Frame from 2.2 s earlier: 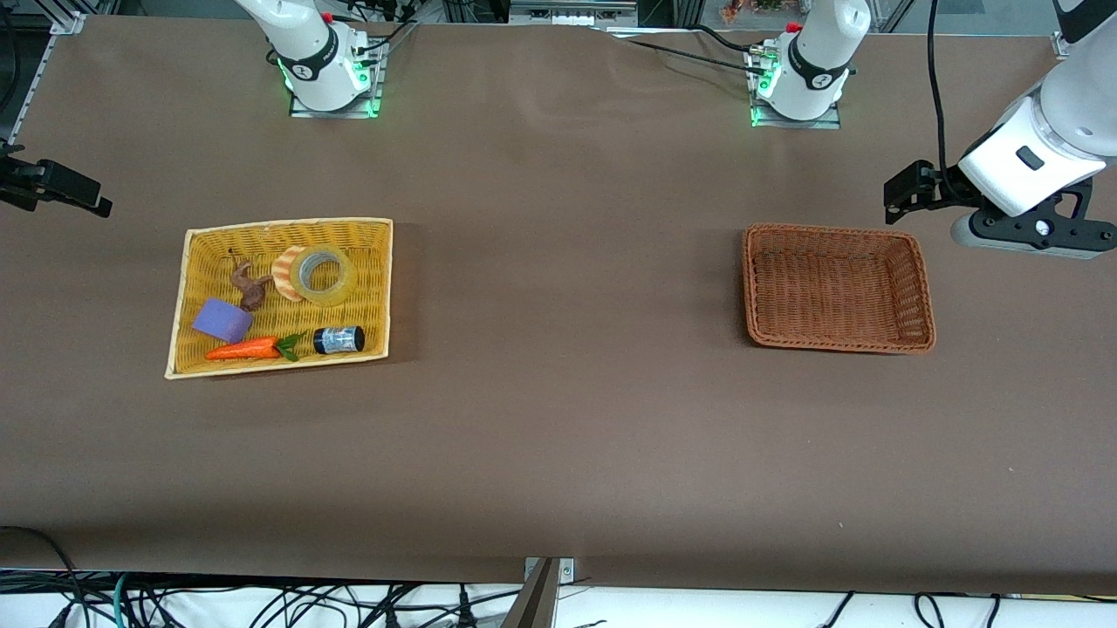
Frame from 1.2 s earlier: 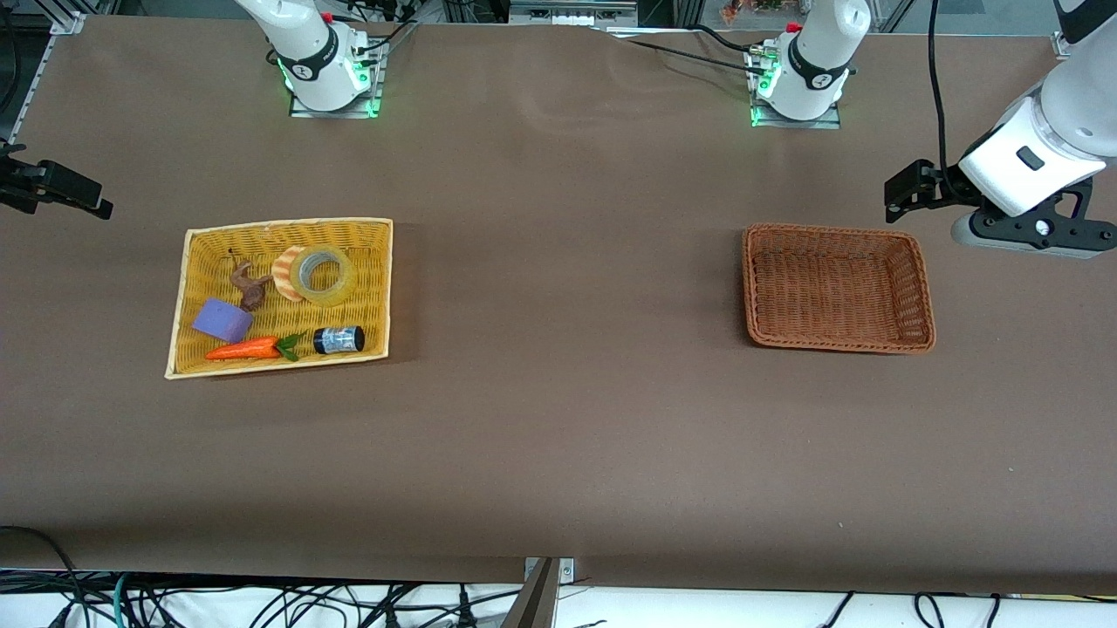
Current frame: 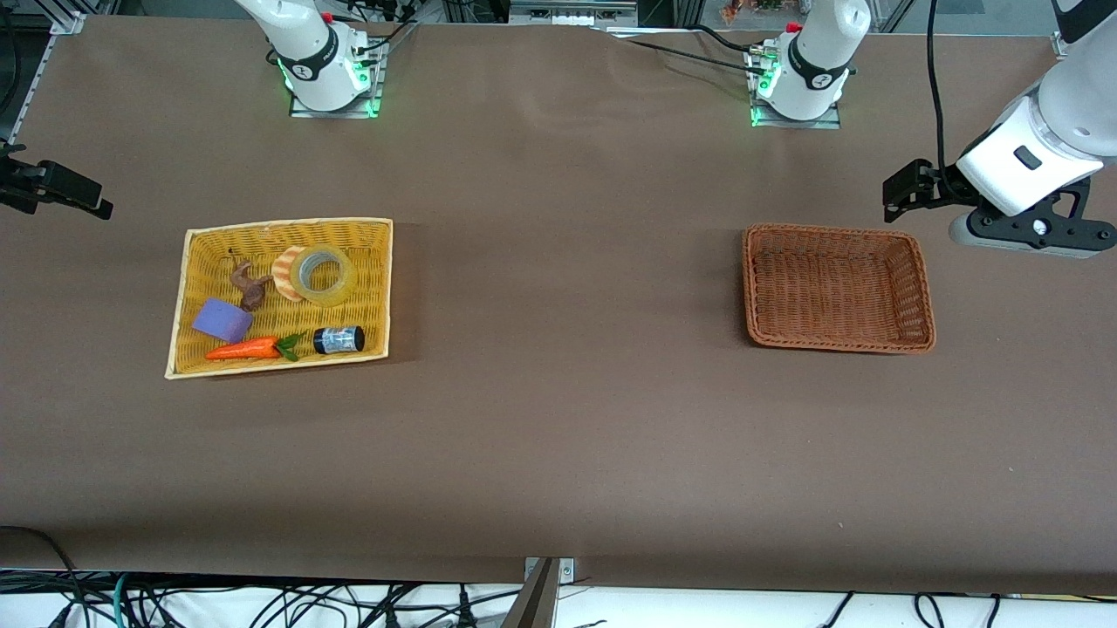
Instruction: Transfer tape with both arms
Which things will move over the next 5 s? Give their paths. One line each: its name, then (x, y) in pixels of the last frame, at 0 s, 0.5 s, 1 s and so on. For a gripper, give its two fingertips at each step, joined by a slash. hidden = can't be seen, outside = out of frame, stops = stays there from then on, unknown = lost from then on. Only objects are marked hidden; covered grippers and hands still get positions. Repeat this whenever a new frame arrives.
robot's right gripper: (39, 207)/(107, 212) (40, 208)/(108, 213) (44, 211)/(112, 216) (82, 252)/(145, 257) (192, 301)/(248, 301) (262, 301)/(310, 300) (279, 288)/(325, 287) (278, 287)/(324, 283) (274, 286)/(318, 282) (294, 283)/(306, 282) (284, 285)/(295, 283)

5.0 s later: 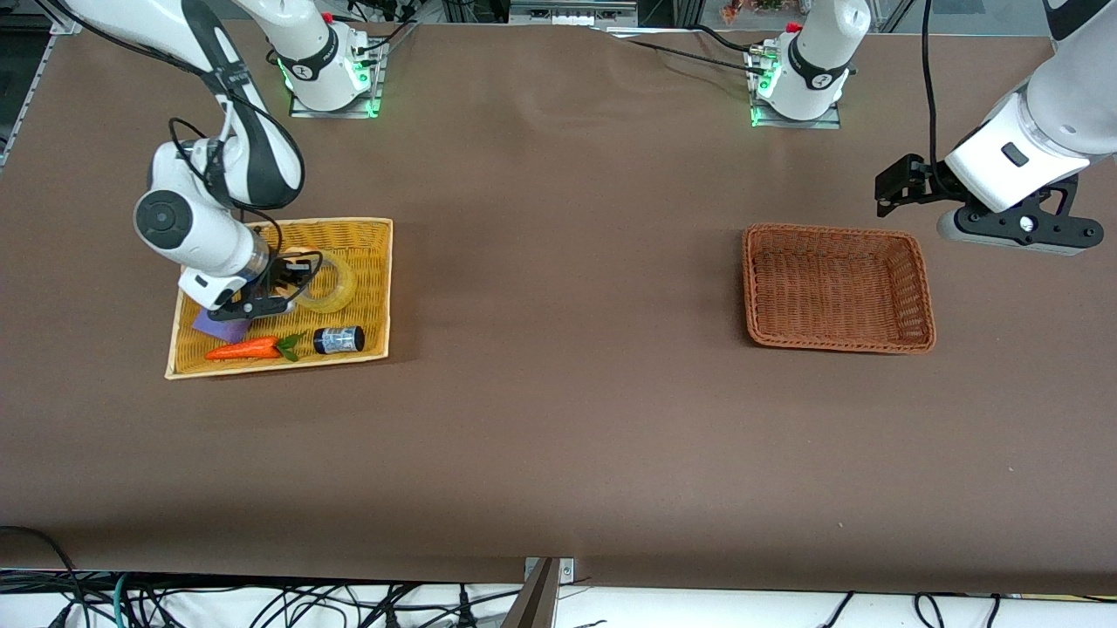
yellow tape roll: (325, 281) (340, 270) (441, 264) (534, 270) (573, 281) stops
robot's left gripper: (883, 209)/(955, 219) (883, 209)/(956, 219) (883, 209)/(956, 218) (878, 208)/(949, 218) (869, 209)/(938, 221) (843, 242)/(906, 251) (829, 241)/(889, 249) (765, 234)/(817, 240) (668, 258)/(717, 260) (594, 275)/(639, 273) (576, 279)/(618, 277)
robot's right gripper: (287, 285)/(297, 284) (281, 275)/(292, 274) (413, 258)/(425, 258) (504, 268)/(515, 270) (540, 277)/(550, 279) (547, 281)/(557, 282) (540, 283)/(567, 287) (426, 292)/(479, 294) (262, 279)/(321, 275) (148, 240)/(212, 241) (123, 224)/(189, 226)

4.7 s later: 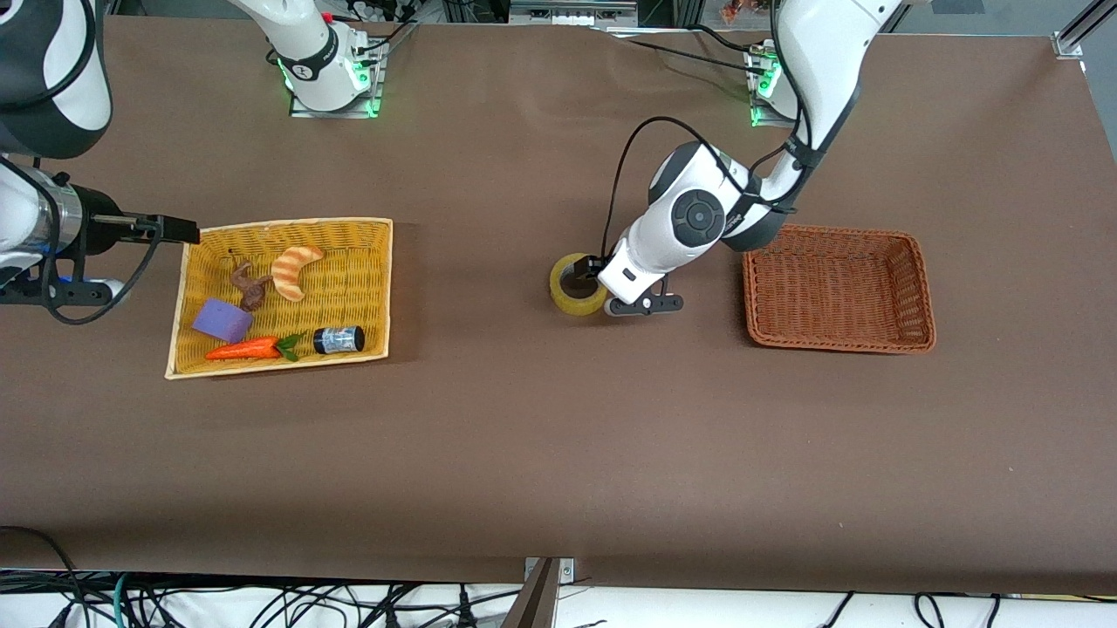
yellow tape roll: (579, 283) (579, 283) (581, 286) (647, 292) (742, 289) (830, 273) (807, 276) (803, 284) stops
robot's left gripper: (585, 275)/(629, 273) (574, 283)/(616, 281) (591, 290)/(611, 289) (620, 292)/(632, 292) (783, 293)/(795, 296) (847, 281)/(858, 286) (820, 281)/(832, 286) (827, 285)/(861, 298) (870, 268)/(922, 286) (868, 249)/(927, 266) (881, 238)/(948, 251)
robot's right gripper: (130, 234)/(195, 236) (111, 227)/(178, 229) (23, 200)/(91, 210) (48, 204)/(115, 211) (53, 215)/(118, 222) stops

